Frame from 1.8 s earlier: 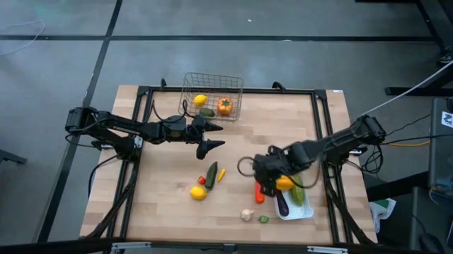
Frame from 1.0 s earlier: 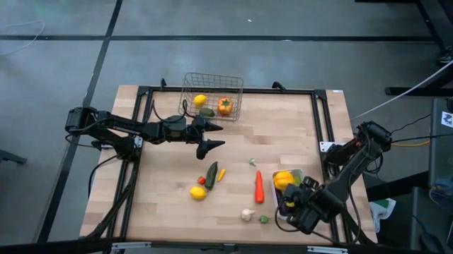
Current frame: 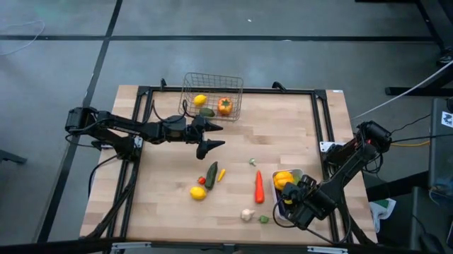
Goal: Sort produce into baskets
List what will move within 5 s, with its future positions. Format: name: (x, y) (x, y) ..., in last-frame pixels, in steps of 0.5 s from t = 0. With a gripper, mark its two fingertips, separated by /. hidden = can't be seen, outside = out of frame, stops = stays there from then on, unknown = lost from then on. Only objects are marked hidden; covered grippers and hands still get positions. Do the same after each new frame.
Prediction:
orange carrot: (259, 187) (259, 187) (259, 187) (259, 187) (259, 187) (259, 187) hidden hidden (258, 186) (263, 188) (272, 192)
robot's right gripper: (288, 205)/(294, 193) (289, 208)/(296, 193) (291, 210)/(298, 195) (269, 206)/(277, 192) (244, 191)/(254, 180) (242, 199)/(254, 190) (255, 197)/(268, 188) (255, 200)/(268, 192) (256, 200)/(264, 195) (257, 198)/(263, 194) (264, 206)/(269, 200)

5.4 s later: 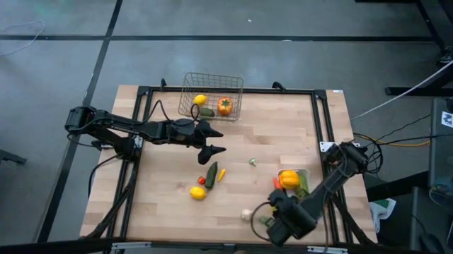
dark green cucumber: (211, 176) (211, 176) (211, 176) (211, 176) (211, 176) (211, 176) (211, 176) (211, 176) (211, 176) (214, 175) (222, 172)
robot's left gripper: (224, 137)/(226, 150) (224, 137)/(226, 150) (224, 138)/(226, 151) (224, 143)/(225, 157) (223, 145)/(225, 158) (212, 148)/(217, 160) (208, 157)/(215, 168) (209, 165)/(216, 175) (210, 167)/(217, 176) (212, 169)/(215, 173) (218, 169)/(220, 172)
robot's right gripper: (282, 213)/(288, 208) (286, 212)/(293, 208) (287, 210)/(293, 206) (287, 211)/(293, 207) (285, 214)/(292, 209) (283, 216)/(296, 207) (283, 216)/(297, 207) (286, 214)/(300, 205) (282, 211)/(296, 202) (271, 207)/(285, 196) (266, 203)/(279, 193)

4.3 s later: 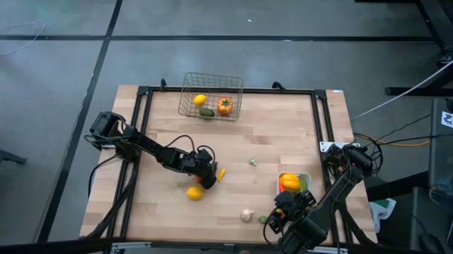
dark green cucumber: (211, 176) (219, 173) (227, 171) (236, 168) (233, 170) (230, 173) (229, 174) (229, 175) (229, 181) (229, 185) (229, 186)
robot's left gripper: (211, 168)/(216, 174) (213, 169)/(216, 172) (229, 165)/(231, 168) (239, 160)/(239, 165) (236, 165)/(235, 171) (234, 167)/(233, 173) (234, 167)/(233, 173) (233, 169)/(232, 175) (234, 174)/(233, 180) (234, 179)/(233, 182) (234, 182)/(233, 185)
robot's right gripper: (276, 209)/(290, 199) (269, 205)/(283, 194) (261, 200)/(274, 189) (247, 191)/(261, 180) (233, 189)/(245, 175) (224, 188)/(236, 173) (221, 181)/(229, 172) (222, 180)/(227, 174) (223, 184)/(227, 178) (224, 189)/(228, 182) (226, 193)/(230, 186)

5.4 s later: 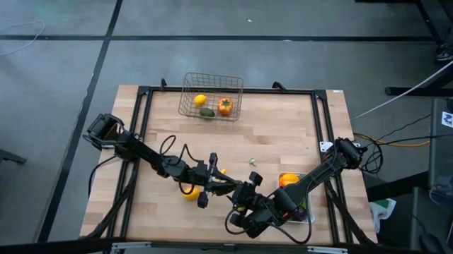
dark green cucumber: (229, 186) (229, 186) (231, 184) (231, 184) (232, 181) (234, 177) (236, 167) (237, 157) (237, 153) stops
robot's left gripper: (234, 181)/(233, 185) (234, 181)/(233, 185) (234, 180)/(234, 183) (235, 179)/(234, 182) (235, 176)/(235, 179) (237, 170)/(237, 174) (239, 160)/(239, 163) (239, 150)/(239, 153) (240, 145)/(240, 148) stops
robot's right gripper: (227, 194)/(230, 187) (227, 194)/(230, 187) (225, 198)/(231, 187) (232, 203)/(240, 187) (252, 198)/(263, 182) (254, 187)/(264, 176) (249, 168)/(255, 161) (250, 155)/(253, 150) (243, 154)/(244, 150) (243, 153)/(245, 149) (243, 161)/(245, 149)

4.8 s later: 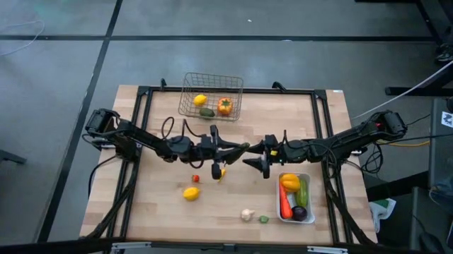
dark green cucumber: (237, 153) (237, 153) (239, 153) (243, 152) (247, 151) (247, 152) (251, 157) (269, 181) (281, 194) (289, 199) (295, 204)
robot's left gripper: (240, 146)/(240, 149) (240, 146)/(241, 149) (240, 146)/(240, 149) (248, 144)/(248, 147) (249, 144)/(249, 147) (249, 142)/(249, 146) (248, 139)/(250, 149) stops
robot's right gripper: (243, 160)/(245, 150) (242, 160)/(243, 146) (242, 154)/(244, 140) (242, 158)/(242, 143) (242, 154)/(242, 146) (242, 152)/(242, 147) (247, 156)/(246, 152) (265, 180)/(265, 179) (289, 208)/(292, 207) (294, 210)/(298, 209) (292, 208)/(295, 207)

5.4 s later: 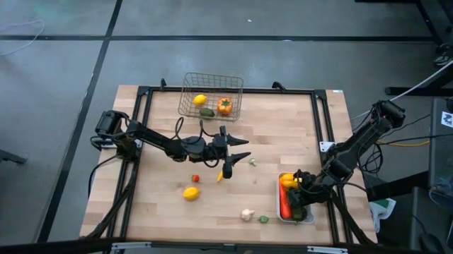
robot's left gripper: (249, 143)/(251, 153) (249, 143)/(251, 153) (249, 143)/(251, 153) (247, 145)/(249, 155) (244, 147)/(246, 157) (241, 149)/(243, 159) (240, 149)/(242, 158) (240, 146)/(243, 155) stops
robot's right gripper: (291, 208)/(296, 207) (289, 208)/(297, 206) (290, 206)/(297, 205) (287, 198)/(293, 197) (284, 187)/(287, 185) (281, 180)/(283, 175) (277, 169)/(280, 162) (267, 163)/(271, 154) (256, 163)/(259, 153) (252, 163)/(255, 152) (251, 164)/(254, 154)

